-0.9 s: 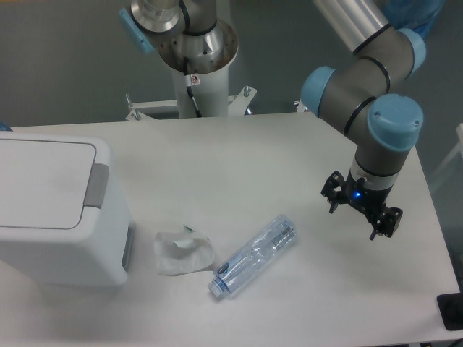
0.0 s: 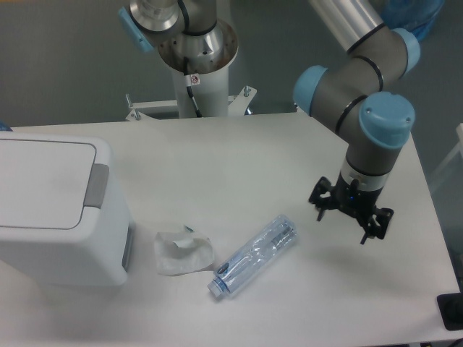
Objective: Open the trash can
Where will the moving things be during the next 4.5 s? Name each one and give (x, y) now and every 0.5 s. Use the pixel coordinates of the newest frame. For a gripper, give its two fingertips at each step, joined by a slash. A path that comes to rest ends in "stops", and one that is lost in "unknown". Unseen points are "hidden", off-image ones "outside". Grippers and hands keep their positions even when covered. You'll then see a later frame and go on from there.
gripper: (361, 240)/(321, 218) (311, 252)/(265, 238) (226, 247)/(175, 229) (177, 215)/(126, 193) (157, 204)/(106, 179) (145, 211)/(96, 185) (148, 218)/(99, 193) (147, 219)/(98, 193) (183, 224)/(127, 202) (281, 241)/(227, 223)

